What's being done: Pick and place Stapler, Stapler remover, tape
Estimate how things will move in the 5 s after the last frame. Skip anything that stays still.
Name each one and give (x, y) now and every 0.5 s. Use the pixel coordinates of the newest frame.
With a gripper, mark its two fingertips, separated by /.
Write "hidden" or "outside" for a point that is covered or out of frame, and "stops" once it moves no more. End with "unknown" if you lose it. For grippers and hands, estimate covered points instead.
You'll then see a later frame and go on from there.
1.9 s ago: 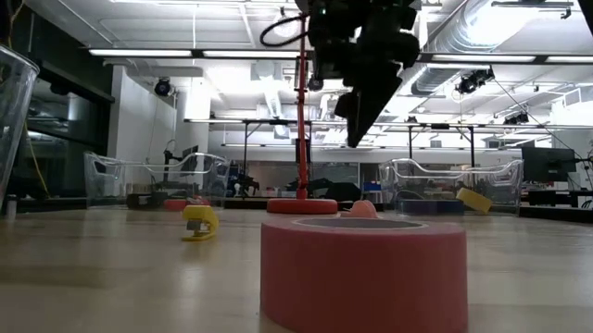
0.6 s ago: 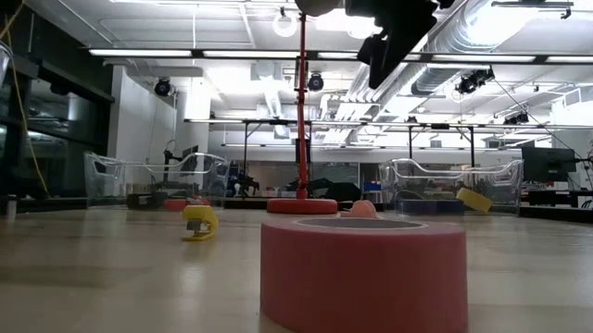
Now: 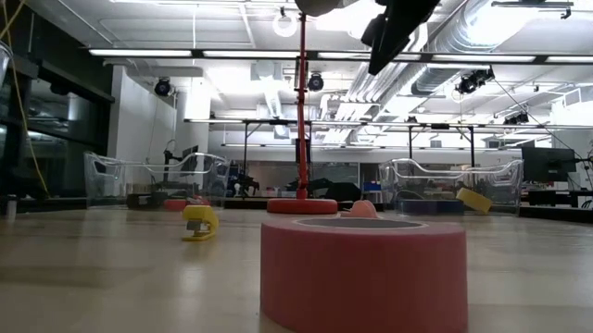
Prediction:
pink stapler: (362, 217) (362, 217) (362, 217) (362, 217) (362, 217) (362, 217) (362, 217) (361, 217) (359, 217) (362, 217) (360, 150)
robot's right gripper: (385, 55)/(374, 73) (388, 50)/(386, 68) (427, 125)/(421, 140) (467, 178)/(451, 185) (461, 192)/(443, 190) (448, 251)/(430, 237) (438, 255)/(415, 239) (392, 234)/(381, 227) (362, 245)/(359, 239) (384, 261)/(380, 254) (384, 201)/(378, 205)

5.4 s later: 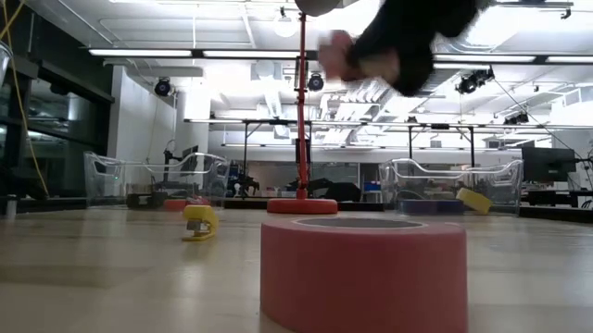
robot's right gripper: (351, 64)/(348, 79) outside outside outside outside outside outside outside outside/(385, 4) outside/(400, 29) outside/(369, 20)

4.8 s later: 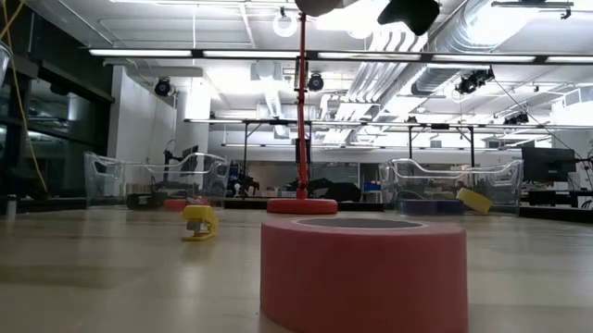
red tape roll: (363, 276) (363, 276) (363, 276) (363, 276) (363, 276) (363, 276) (363, 276) (383, 273) (426, 266) (465, 249) (455, 130)
robot's left gripper: outside outside outside outside outside (35, 35)/outside (74, 47)/(75, 13) (77, 47)/(75, 13) (77, 48)/(75, 14) (85, 48)/(83, 16) (125, 39)/(129, 8)
robot's right gripper: outside/(380, 22) outside/(361, 37) outside/(329, 26) (300, 20)/(297, 59) (384, 60)/(375, 89) (434, 66)/(423, 97) (410, 13)/(391, 70) (373, 120)/(347, 157) (376, 254)/(358, 252) (419, 230)/(415, 230) (442, 120)/(442, 121)

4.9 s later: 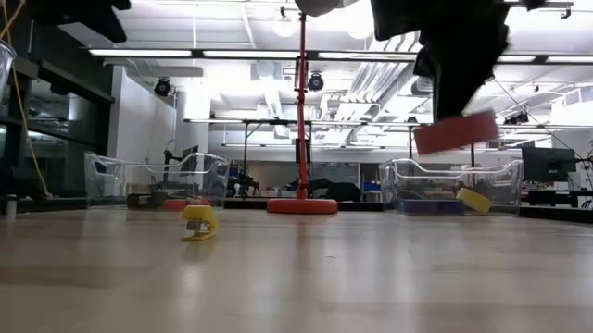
red tape roll: (456, 133) (451, 122) (446, 136) (457, 175) (460, 186) (461, 192) (460, 198) stops
robot's left gripper: (122, 40)/(126, 8) (128, 37)/(132, 5) (165, 16)/outside (179, 9)/outside (180, 9)/outside (182, 13)/outside (202, 89)/(221, 67) (185, 162)/(213, 148) (183, 197)/(221, 183) (184, 198)/(224, 186) (187, 235)/(230, 225)
robot's right gripper: (443, 136)/(442, 137) (447, 112)/(446, 111) (441, 128)/(441, 128) (460, 172)/(461, 171) (456, 187)/(458, 185) (452, 169)/(458, 166) (459, 125)/(468, 129) (471, 71)/(478, 87) (477, 60)/(478, 76) (480, 56)/(477, 72) (485, 55)/(479, 71)

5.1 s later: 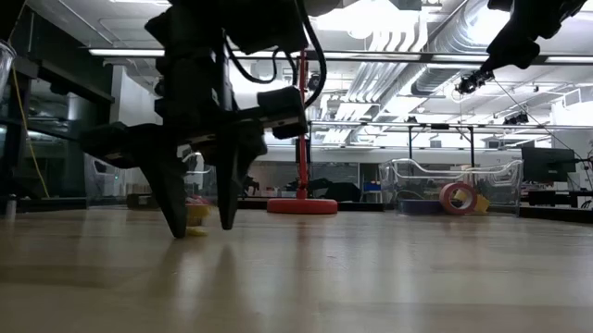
small yellow stapler: (192, 220) (188, 219) (187, 219) (187, 219) (187, 219) (188, 219) (190, 218) (193, 214) (207, 159) (220, 92) (198, 92)
robot's left gripper: (179, 242)/(223, 234) (176, 235)/(197, 232) (204, 205)/(222, 197) (212, 160)/(211, 156) (189, 196)/(148, 195) (205, 224)/(157, 228) (214, 236)/(170, 241) (198, 235)/(184, 237) (212, 178)/(206, 176) (232, 94)/(230, 91) (205, 95)/(206, 94)
robot's right gripper: (486, 54)/(480, 70) (497, 53)/(490, 70) (508, 56)/(498, 73) (508, 57)/(498, 73) (508, 58)/(500, 75) (506, 61)/(500, 78) (507, 62)/(502, 79) (507, 62)/(502, 79) (507, 62)/(502, 79) (507, 62)/(502, 79) (503, 68)/(503, 84)

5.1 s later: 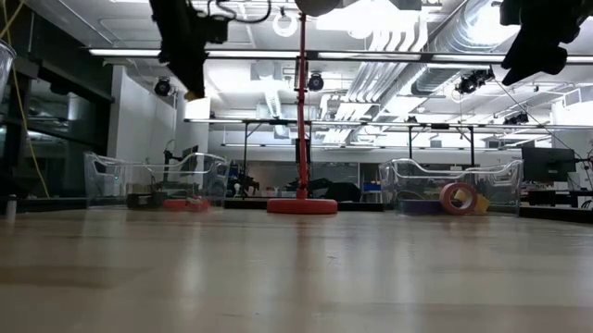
small yellow stapler: (194, 94) (172, 134) (163, 174) (172, 193) stops
robot's left gripper: (201, 99)/(203, 98) (177, 135)/(182, 136) (162, 168)/(169, 169) (172, 168)/(185, 165) (192, 101)/(201, 92) (192, 48)/(192, 28) (185, 57)/(181, 35) (188, 71)/(185, 52) (188, 89)/(186, 72) (185, 77)/(181, 58) (172, 88)/(165, 68)
robot's right gripper: (503, 69)/(504, 84) (498, 73)/(503, 87) (498, 77)/(504, 89) (495, 76)/(502, 88) (504, 64)/(510, 81) (479, 30)/(473, 56) (457, 52)/(452, 76) (454, 62)/(448, 85) (453, 73)/(448, 95) stops

